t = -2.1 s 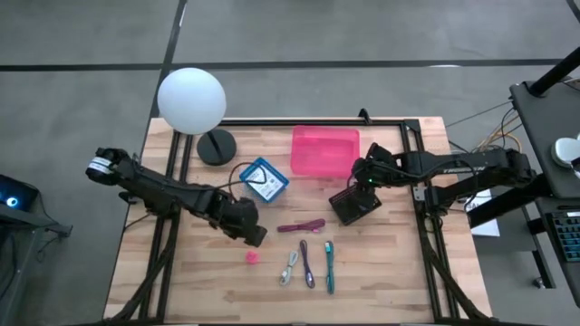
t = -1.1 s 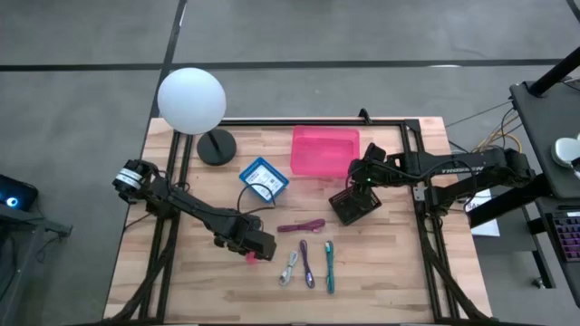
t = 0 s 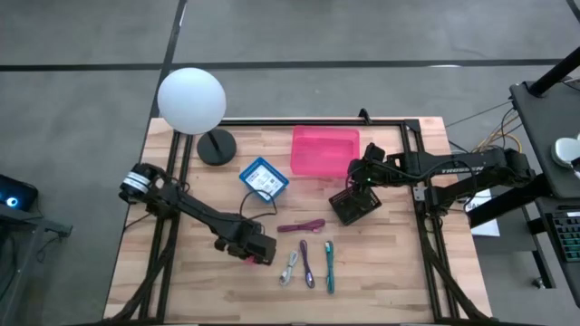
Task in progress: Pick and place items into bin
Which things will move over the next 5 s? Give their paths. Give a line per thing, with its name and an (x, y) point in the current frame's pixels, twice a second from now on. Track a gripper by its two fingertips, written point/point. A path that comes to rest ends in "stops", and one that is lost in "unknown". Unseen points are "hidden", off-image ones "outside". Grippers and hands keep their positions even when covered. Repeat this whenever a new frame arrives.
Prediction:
small pink block: (251, 257) (251, 257) (283, 235) (304, 209) (306, 203) (309, 197) (310, 197) (311, 197) (312, 197) (314, 197) (324, 199)
robot's left gripper: (246, 257)/(257, 261) (248, 259)/(255, 262) (282, 235)/(287, 239) (305, 209)/(308, 214) (310, 199)/(313, 205) stops
robot's right gripper: (349, 182)/(353, 171) (350, 182)/(353, 171) (344, 179)/(347, 168) (340, 194)/(336, 181) (332, 208)/(326, 189) (321, 206)/(316, 184) (321, 209)/(315, 189) (311, 210)/(306, 192) (310, 203)/(307, 193) (314, 202)/(312, 191) (320, 205)/(318, 195)

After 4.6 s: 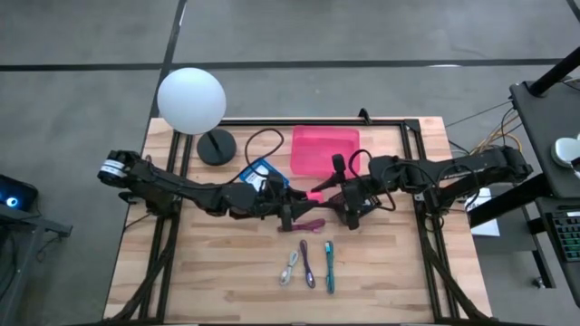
small pink block: (314, 197) (326, 199) (346, 197) (348, 201) (350, 206) stops
robot's left gripper: (314, 197)/(316, 203) (313, 198)/(316, 204) (309, 192)/(311, 199) (309, 192)/(311, 199) (309, 192)/(311, 199) (309, 194)/(311, 200) (311, 199)/(314, 208) (318, 206)/(320, 216) (299, 211)/(302, 226) (285, 219)/(287, 233) (278, 221)/(281, 234)
robot's right gripper: (315, 203)/(313, 192) (326, 207)/(323, 197) (345, 203)/(343, 194) (349, 206)/(348, 198) (350, 208)/(349, 198) (345, 205)/(345, 192) (342, 190)/(341, 176) (362, 179)/(363, 165) (362, 183)/(363, 170) (359, 187)/(359, 174) (358, 188)/(359, 175)

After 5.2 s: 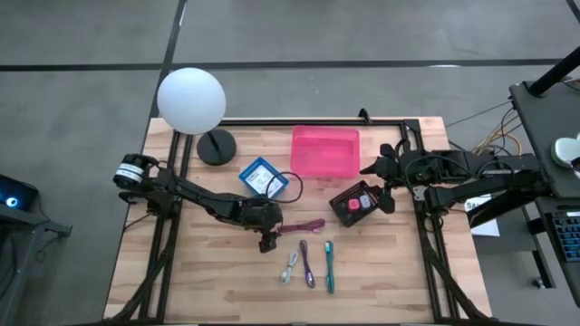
maroon coiled cable: (302, 226) (302, 226) (302, 227) (306, 225) (311, 219) (310, 216) (309, 213) (305, 209) (302, 203) (303, 199) (303, 198)
robot's left gripper: (278, 221)/(281, 234) (286, 224)/(289, 237) (287, 230)/(288, 234) (291, 230)/(291, 230) (293, 221)/(293, 222) (292, 218)/(292, 218) (293, 212)/(293, 212) (287, 207)/(287, 208) (284, 204)/(284, 204) stops
robot's right gripper: (358, 188)/(359, 174) (357, 187)/(358, 174) (357, 187)/(358, 174) (357, 187)/(358, 174) (354, 187)/(356, 175) (335, 198)/(338, 188) (314, 206)/(314, 195) (329, 208)/(328, 196) (327, 205)/(326, 192) (320, 204)/(321, 189) (318, 194)/(318, 191)

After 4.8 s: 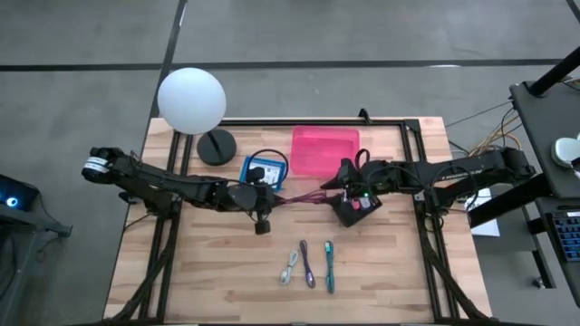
maroon coiled cable: (303, 198) (303, 198) (303, 198) (303, 197) (303, 196) (304, 195) (304, 195) (304, 195) (306, 194) (308, 180) (325, 154)
robot's left gripper: (284, 201)/(284, 201) (284, 201)/(284, 201) (285, 200)/(285, 200) (285, 199)/(285, 200) (285, 199)/(285, 199) (285, 199)/(285, 200) (285, 199)/(285, 200) (286, 199)/(286, 199) (286, 199)/(286, 200) (280, 194)/(280, 206) (265, 178)/(266, 191)
robot's right gripper: (319, 199)/(320, 189) (317, 193)/(317, 192) (317, 195)/(317, 192) (318, 202)/(318, 190) (320, 199)/(320, 193) (318, 195)/(318, 195) (318, 201)/(318, 192) (317, 198)/(318, 190) (317, 194)/(317, 193) (321, 181)/(321, 181) (334, 155)/(335, 154)

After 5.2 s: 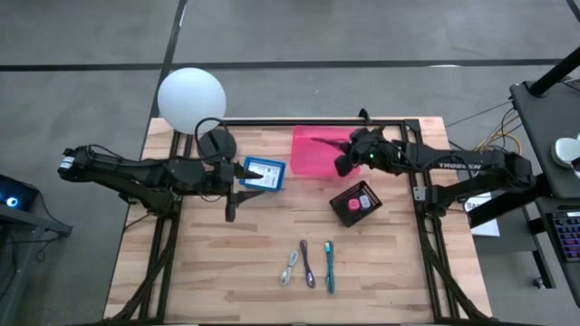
maroon coiled cable: (333, 142) (336, 138) (338, 149) (337, 158) stops
robot's left gripper: (263, 177)/(264, 190) (264, 178)/(265, 191) (264, 179)/(265, 191) (264, 179)/(265, 192) (268, 182)/(269, 195) stops
robot's right gripper: (340, 146)/(341, 146) (343, 140)/(344, 139) (339, 140)/(346, 136) (331, 155)/(336, 151) (326, 193)/(328, 189) (329, 217)/(332, 216) (336, 232)/(341, 231) (324, 259)/(331, 258) (330, 264)/(338, 262) (327, 259)/(335, 257) (325, 262)/(332, 260)

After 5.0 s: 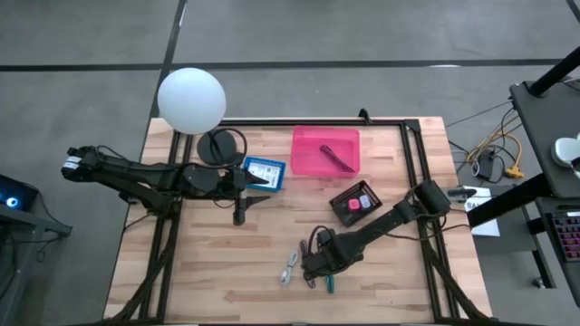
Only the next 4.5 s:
teal coiled cable: (330, 267) (330, 264) (332, 255) (336, 204) (340, 162) (340, 142) (336, 141) (333, 146) (331, 150) (331, 151)
robot's left gripper: (269, 183)/(270, 195) (269, 183)/(270, 195) (269, 183)/(270, 195) (269, 182)/(270, 195) (267, 171)/(270, 184) (266, 166)/(270, 178) (266, 166)/(270, 178) (265, 167)/(270, 178) (271, 181)/(273, 192) (297, 209)/(298, 218)
robot's right gripper: (325, 262)/(332, 260) (329, 264)/(330, 264) (326, 250)/(326, 250) (325, 194)/(325, 194) (329, 156)/(330, 155) (335, 139)/(335, 139) (333, 138)/(335, 136) (331, 141)/(335, 137) (327, 163)/(328, 157) (338, 174)/(340, 167)

